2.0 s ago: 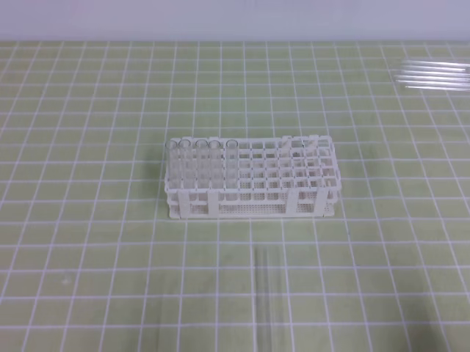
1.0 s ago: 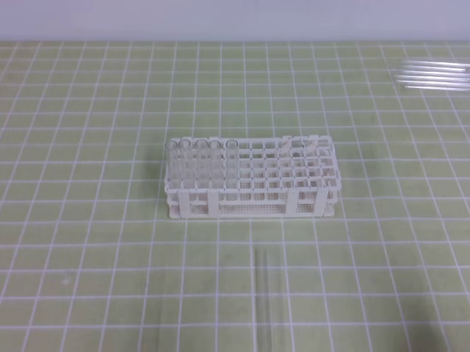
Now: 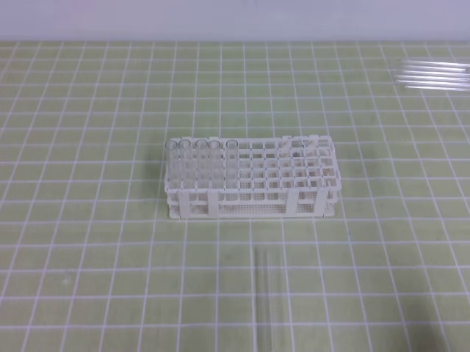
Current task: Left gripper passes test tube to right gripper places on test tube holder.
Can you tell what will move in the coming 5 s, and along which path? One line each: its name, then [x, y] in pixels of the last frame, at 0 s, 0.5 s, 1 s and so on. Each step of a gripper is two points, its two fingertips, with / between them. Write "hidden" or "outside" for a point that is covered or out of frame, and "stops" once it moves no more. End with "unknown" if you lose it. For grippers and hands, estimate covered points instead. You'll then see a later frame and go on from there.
left gripper: outside outside [33, 339]/[53, 349] [153, 319]/[176, 329] [232, 319]/[257, 326] [252, 334]/[283, 341] [255, 340]/[285, 348] [247, 337]/[280, 345] [242, 345]/[276, 351] [249, 347]/[268, 350] [253, 342]/[269, 345]

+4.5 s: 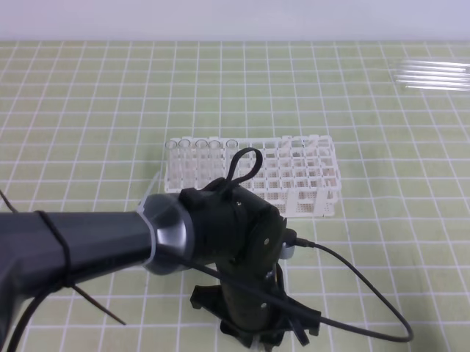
clear glass test tube: [261, 302] [263, 296] [273, 254] [263, 258] [265, 274] [276, 288] [285, 298] [284, 288] [286, 280] [291, 279] [298, 276]
left gripper: [249, 347]/[268, 350] [253, 342]/[269, 345] [247, 295]/[263, 301] [228, 288]/[241, 302] [228, 298]/[239, 316] [242, 312]/[253, 332] [255, 323]/[265, 343] [257, 317]/[268, 336] [262, 311]/[273, 330] [268, 309]/[280, 329] [275, 306]/[288, 326]
right gripper: outside outside outside outside outside outside outside outside [469, 299]/[463, 319] outside [418, 216]/[401, 248]

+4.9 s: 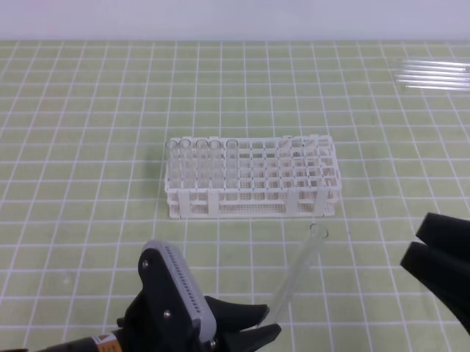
clear glass test tube: [292, 279] [325, 264] [366, 235] [372, 230] [385, 233] [396, 234] [400, 229] [403, 226] [405, 218] [401, 204] [367, 189]
left gripper: [268, 309]/[281, 329] [303, 296]/[316, 315] [342, 272]/[355, 290] [348, 267]/[362, 286] [359, 267]/[372, 287] [368, 267]/[381, 287] [372, 265]/[384, 285] [375, 263]/[388, 285] [313, 238]/[336, 266] [231, 206]/[265, 239] outside
right gripper: [422, 224]/[405, 254] [399, 183]/[383, 223] [395, 177]/[379, 214] [398, 174]/[380, 210] [396, 176]/[381, 207] [395, 178]/[383, 203] [396, 180]/[385, 200] [396, 181]/[386, 198] [399, 172]/[388, 190] [396, 157]/[385, 175] [358, 144]/[349, 163]

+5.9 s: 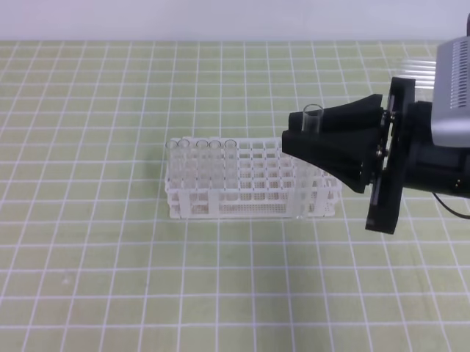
clear glass test tube: [305, 163] [313, 159] [315, 142] [287, 113] [259, 111] [270, 126] [251, 143] [249, 150] [247, 156] [245, 163] [245, 164]
right gripper: [291, 122]/[283, 142] [297, 118]/[289, 136] [300, 98]/[288, 113] [280, 67]/[265, 76] [262, 64]/[245, 68] [273, 73]/[255, 79] [255, 96]/[236, 102] [252, 105]/[234, 111] [249, 113]/[233, 120] [246, 122]/[231, 129] [246, 122]/[231, 130]

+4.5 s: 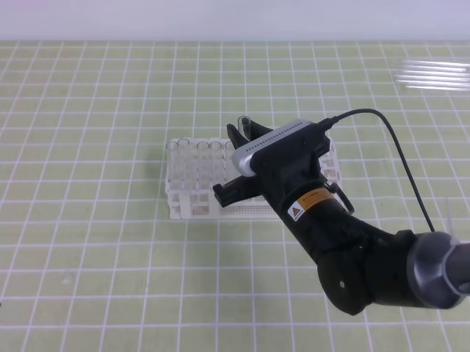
clear glass test tube: [245, 163] [245, 164] [246, 174] stops
right gripper: [246, 122]/[231, 129] [246, 122]/[231, 130] [257, 111]/[235, 122] [298, 67]/[278, 74] [410, 98]/[399, 108] outside outside outside outside outside outside

